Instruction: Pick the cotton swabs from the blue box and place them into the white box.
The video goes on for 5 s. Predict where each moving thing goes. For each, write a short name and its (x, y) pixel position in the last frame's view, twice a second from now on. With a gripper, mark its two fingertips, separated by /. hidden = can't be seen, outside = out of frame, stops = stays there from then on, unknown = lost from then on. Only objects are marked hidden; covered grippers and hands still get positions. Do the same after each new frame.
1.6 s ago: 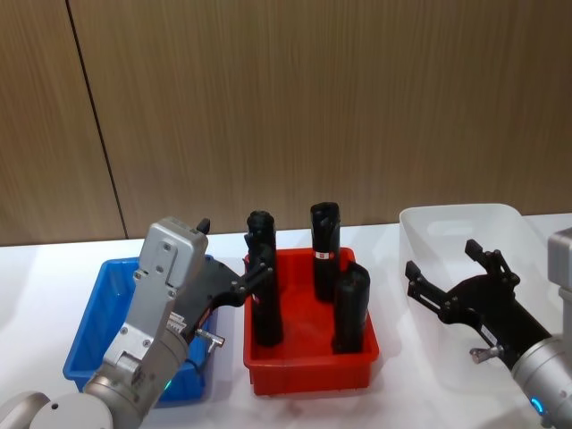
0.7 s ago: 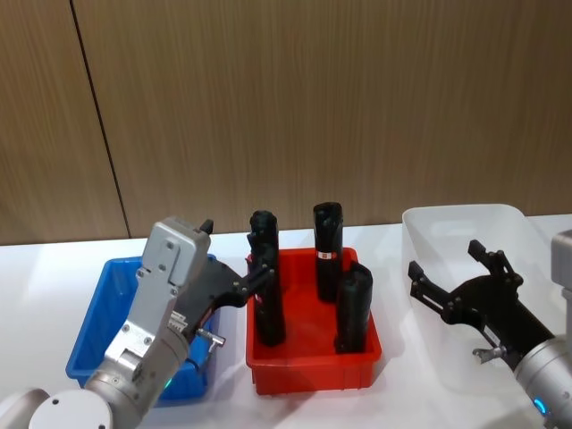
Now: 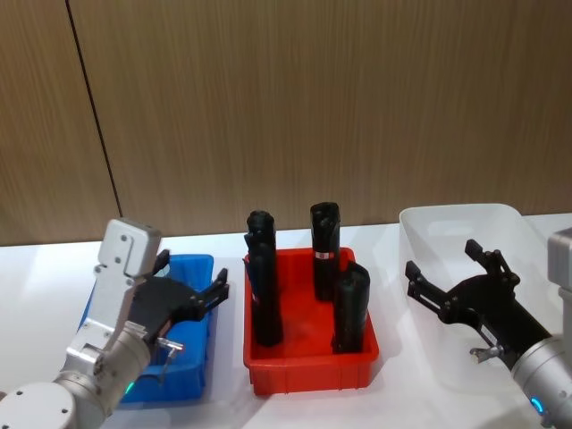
cotton swab jar with blue lid: hidden hidden hidden (147, 336) (147, 336) (146, 336) (145, 332) (157, 305) (184, 286) (219, 276) (252, 284)
robot's left gripper: (167, 260)/(222, 278) (131, 291)/(185, 300) (115, 315)/(169, 318) (115, 329)/(167, 330) (117, 329)/(169, 330) (128, 326)/(164, 327) (126, 321)/(161, 322) (140, 293)/(174, 297) (167, 266)/(200, 276) (200, 255)/(229, 271) (236, 259)/(261, 282)

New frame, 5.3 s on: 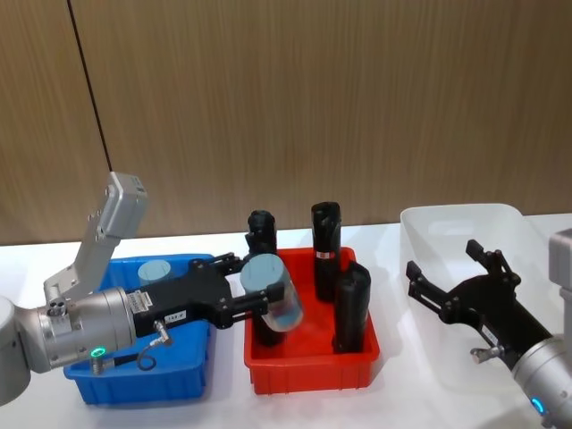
cotton swab jar with blue lid: (272, 292) (289, 299) (303, 305) (305, 305) (308, 306) (309, 307) (306, 307) stops
robot's left gripper: (258, 265)/(278, 291) (285, 272)/(299, 302) (292, 274)/(304, 306) stops
robot's right gripper: (411, 264)/(468, 243) (411, 264)/(468, 243) (400, 270)/(455, 245) (377, 287)/(426, 252) (353, 311)/(392, 264) (330, 334)/(359, 277) (317, 337)/(345, 277) (304, 343)/(331, 281) (296, 346)/(322, 282) (286, 349)/(311, 282) (286, 342)/(305, 284)

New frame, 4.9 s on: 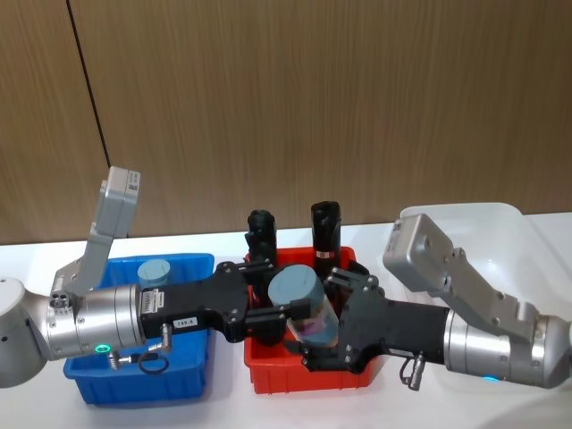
cotton swab jar with blue lid: (304, 307) (302, 308) (304, 304) (329, 284) (380, 251) (433, 225) (458, 243) (460, 309) stops
robot's left gripper: (295, 275)/(306, 308) (293, 271)/(307, 313) (291, 268)/(307, 317) (291, 268)/(307, 317) (291, 268)/(307, 317) (291, 268)/(307, 317) (291, 268)/(307, 317) (291, 268)/(307, 317) (291, 266)/(313, 313) (285, 261)/(316, 305) (275, 256)/(313, 296)
robot's right gripper: (285, 343)/(306, 284) (285, 336)/(302, 286) (287, 328)/(303, 283) (311, 303)/(330, 263) (370, 262)/(392, 229) (416, 237)/(441, 211) (441, 250)/(467, 229) (445, 267)/(484, 240) (434, 268)/(475, 241) (417, 270)/(462, 243) (409, 268)/(459, 244)

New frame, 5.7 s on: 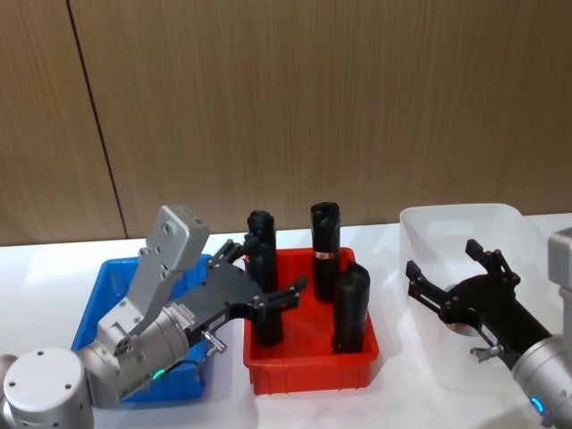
robot's left gripper: (254, 245)/(300, 281) (235, 238)/(287, 270) (212, 230)/(269, 257) (206, 228)/(264, 255) stops
robot's right gripper: (411, 264)/(469, 243) (411, 264)/(469, 243) (411, 264)/(468, 243) (411, 264)/(468, 243) (397, 276)/(452, 252) (368, 297)/(417, 267) (342, 306)/(387, 275) (337, 306)/(381, 277) (335, 306)/(378, 278) (327, 307)/(369, 279) (332, 298)/(356, 282)

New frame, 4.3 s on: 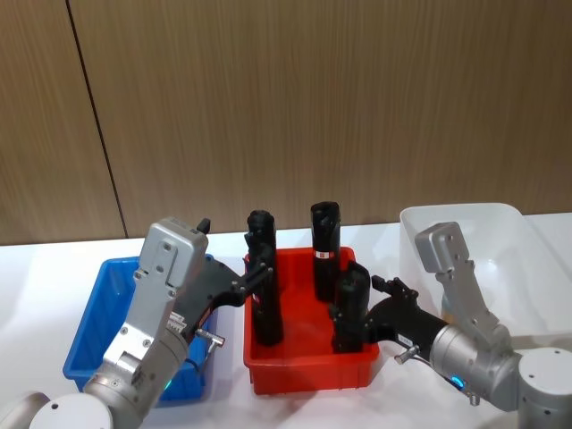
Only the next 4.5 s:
black garbage bag roll: (351, 308) (352, 309) (350, 305) (350, 278) (378, 227) (433, 179) (474, 175) (480, 197) (470, 241) (483, 262)
robot's right gripper: (330, 307)/(372, 279) (329, 301)/(361, 280) (332, 293)/(353, 279) (328, 259)/(351, 244) (358, 201)/(383, 187) (423, 154)/(449, 142) (462, 149)/(488, 138) (463, 175)/(488, 165) (452, 196)/(483, 183) (443, 204)/(491, 186)

